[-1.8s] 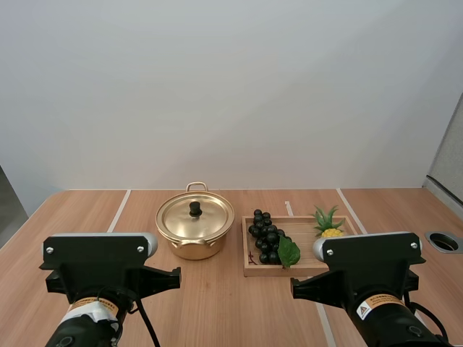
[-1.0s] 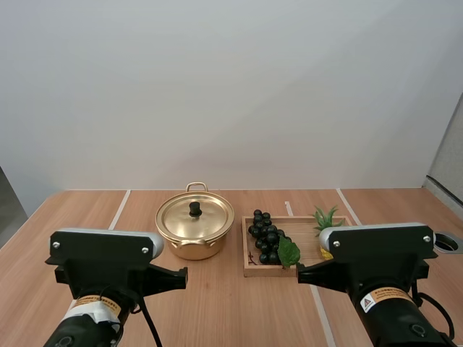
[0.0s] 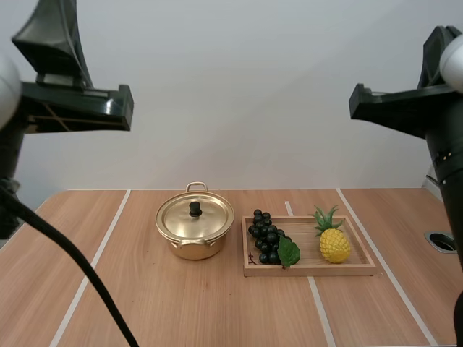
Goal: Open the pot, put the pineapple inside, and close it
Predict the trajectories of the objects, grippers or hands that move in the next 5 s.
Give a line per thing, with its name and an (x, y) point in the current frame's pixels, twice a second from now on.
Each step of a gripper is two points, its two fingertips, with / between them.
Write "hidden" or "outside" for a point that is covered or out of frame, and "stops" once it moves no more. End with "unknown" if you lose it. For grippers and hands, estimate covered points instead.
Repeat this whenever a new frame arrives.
robot's left gripper: outside outside outside outside (142, 57)/(149, 59) (148, 61)/(149, 61) (172, 117)/(172, 117) (185, 156)/(185, 156) (186, 157)/(198, 164) (183, 184)/(209, 199) (185, 196)/(210, 210)
robot's right gripper: (438, 38)/(439, 38) (422, 2)/(423, 2) (412, 5)/(412, 5) (386, 98)/(386, 98) (370, 146)/(370, 146) (361, 152)/(361, 152) (358, 158)/(358, 158) (356, 161)/(356, 161) (352, 172)/(352, 172) (349, 171)/(349, 171) (347, 177)/(347, 177)

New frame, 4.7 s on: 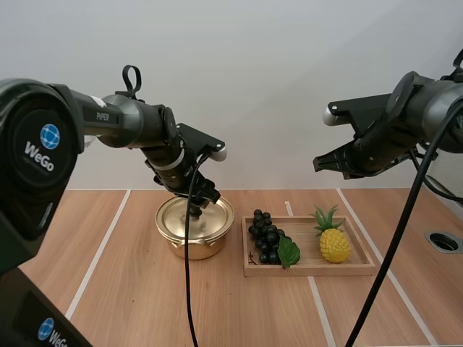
gold pot lid with black knob: (195, 215) (195, 215) (195, 215) (195, 215) (195, 215) (195, 215) (193, 201) (186, 149) (163, 71) (149, 34) (145, 33)
robot's left gripper: (183, 190)/(209, 205) (185, 196)/(210, 211) (187, 201)/(211, 216) (189, 202)/(213, 216) (195, 207)/(210, 215) (196, 209)/(206, 214) (195, 203)/(204, 208) (190, 139)/(201, 145) (167, 38)/(182, 47) (145, 12)/(162, 24) (144, 13)/(161, 26)
robot's right gripper: (348, 174)/(348, 174) (347, 177)/(347, 177) (345, 178)/(345, 178) (345, 177)/(345, 177) (345, 177)/(345, 177) (345, 177)/(345, 177) (345, 173)/(345, 173) (344, 174)/(344, 174) (334, 188)/(346, 187) (318, 206)/(350, 206) (314, 219)/(346, 220)

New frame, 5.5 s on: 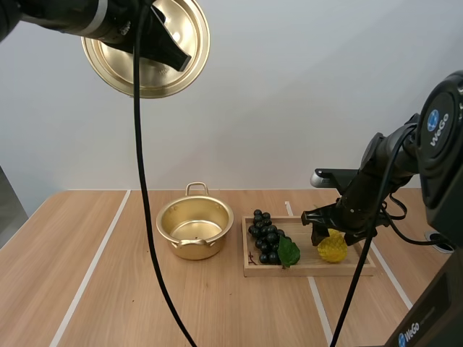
gold pot lid with black knob: (145, 40) (145, 42) (145, 43) (145, 40) (144, 32) hidden hidden hidden (112, 0) stops
yellow toy pineapple: (331, 239) (331, 239) (333, 238) (335, 217) (327, 145) (255, 127) (227, 147) (211, 177) (195, 207) (193, 216) (195, 220)
robot's left gripper: (145, 20)/(161, 32) (145, 23)/(161, 36) (145, 24)/(161, 36) (145, 24)/(161, 36) outside outside outside outside outside outside outside
robot's right gripper: (315, 241)/(348, 242) (316, 250)/(348, 251) (318, 255)/(346, 256) (320, 245)/(348, 245) (327, 153)/(357, 151) (253, 137)/(280, 130) (200, 187)/(222, 175) (185, 220)/(206, 206) (187, 232)/(206, 217) (189, 240)/(208, 225) (194, 247)/(211, 232)

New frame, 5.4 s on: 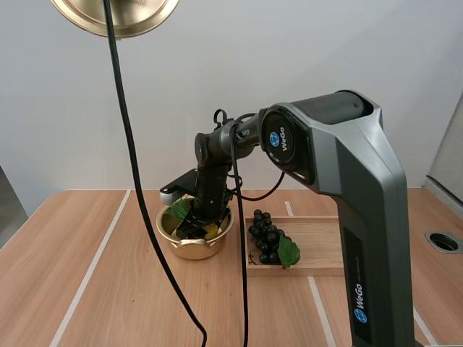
gold pot lid with black knob: (114, 0) (114, 0) (115, 0) (116, 0) (118, 0) (128, 0) (155, 72) (172, 133) (187, 164) (190, 186) (192, 205)
robot's left gripper: outside outside outside outside outside outside (157, 68)/(171, 71) (168, 121)/(180, 124) (188, 153)/(200, 156) (191, 180)/(201, 183) (192, 199)/(202, 203)
robot's right gripper: (194, 249)/(212, 233) (194, 248)/(212, 232) (191, 247)/(212, 231) (189, 226)/(211, 209) (199, 179)/(223, 161) (282, 107)/(283, 107) (344, 91)/(344, 91) (359, 110)/(359, 110) (357, 138)/(357, 138) (351, 155)/(351, 155) (349, 160)/(349, 160)

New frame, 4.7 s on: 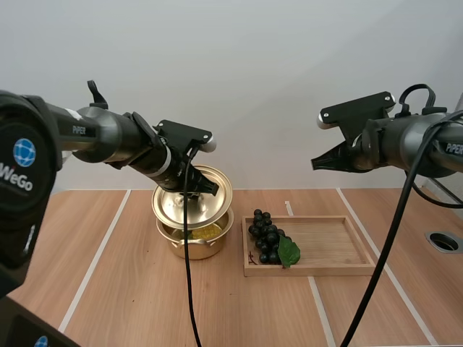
gold pot lid with black knob: (192, 197) (192, 207) (192, 211) (193, 214) stops
robot's left gripper: (192, 187)/(202, 191) (192, 202)/(202, 206) (192, 205)/(202, 209) (193, 207)/(203, 211) (187, 205)/(211, 215) (182, 169)/(209, 183) (162, 74)/(196, 94) (117, 5)/(118, 5) outside (59, 56)/(59, 56) (88, 126)/(88, 126)
robot's right gripper: (350, 157)/(350, 157) (349, 160)/(349, 160) (349, 160)/(349, 160) (349, 160)/(349, 160) (349, 160)/(349, 160) (349, 161)/(349, 161) (350, 150)/(350, 150) (380, 81)/(380, 81) (393, 73)/(393, 73) (386, 73)/(386, 73) (379, 92)/(379, 91)

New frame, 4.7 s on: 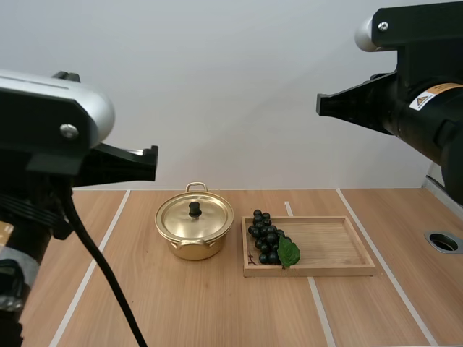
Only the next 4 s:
robot's left gripper: (67, 81)/(67, 81) (105, 148)/(106, 148) (113, 201)/(113, 201) (115, 228)/(115, 228) (119, 235)/(119, 235) (122, 241)/(122, 241) (127, 248)/(127, 248) stops
robot's right gripper: (370, 88)/(370, 88) (365, 104)/(365, 104) (339, 111)/(340, 111) (355, 177)/(355, 177) (347, 200)/(347, 200) (341, 246)/(341, 246) (334, 260)/(334, 260) (328, 261)/(328, 261) (323, 262)/(323, 262)

